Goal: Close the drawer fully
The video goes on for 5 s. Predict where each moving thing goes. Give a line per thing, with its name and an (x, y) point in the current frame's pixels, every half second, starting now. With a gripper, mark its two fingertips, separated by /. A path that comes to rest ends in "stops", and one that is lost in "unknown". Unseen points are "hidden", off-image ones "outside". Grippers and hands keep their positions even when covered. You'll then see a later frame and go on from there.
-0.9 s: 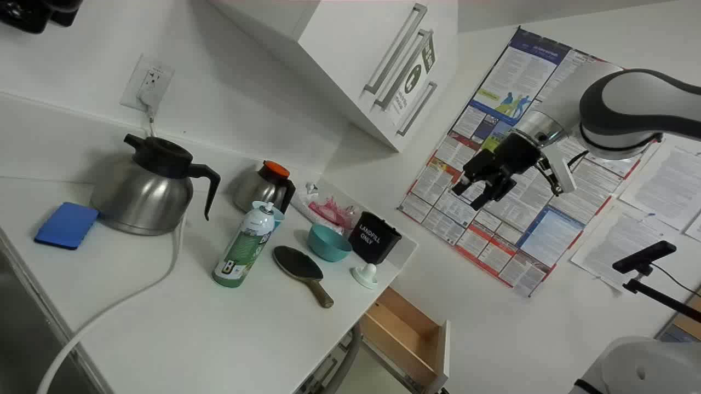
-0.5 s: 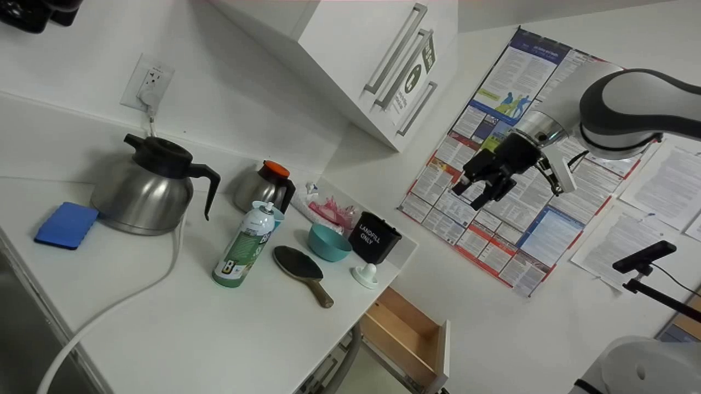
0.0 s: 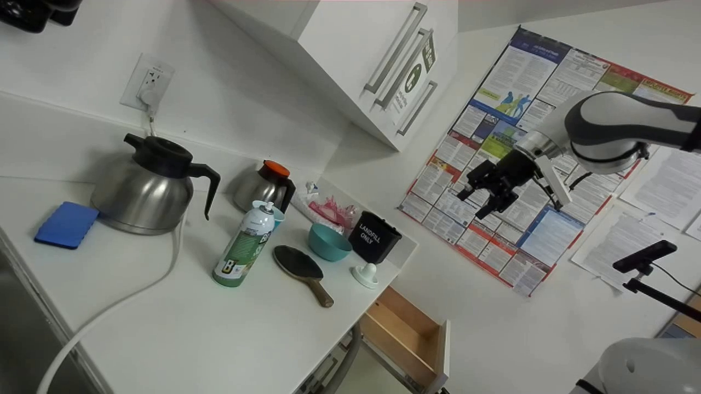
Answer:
gripper: (475, 216)/(459, 199) (477, 249)/(462, 230) (475, 283)/(460, 264) (477, 293)/(460, 274) (476, 297)/(462, 275) (475, 328)/(462, 303) (470, 351)/(461, 331) (465, 358)/(463, 353) (457, 358)/(457, 358) (454, 359)/(454, 359) (437, 356)/(437, 355)

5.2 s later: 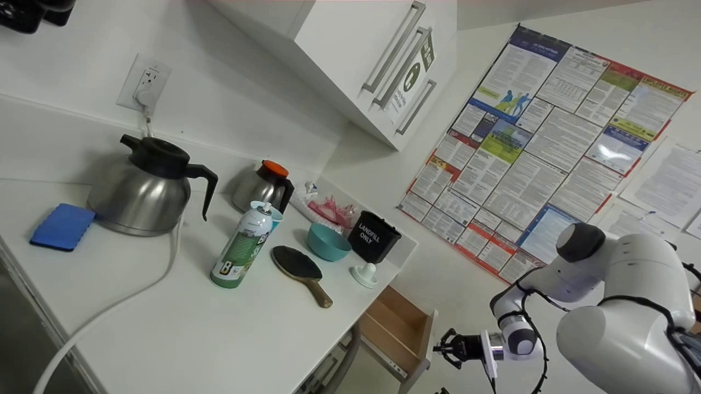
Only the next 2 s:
wooden drawer with white front: (392, 333) (373, 319) (355, 305) (346, 299) (346, 299)
gripper: (431, 350)/(431, 350) (411, 333)/(411, 332) (388, 313)/(388, 313) (375, 306)/(375, 306) (379, 310)/(379, 310)

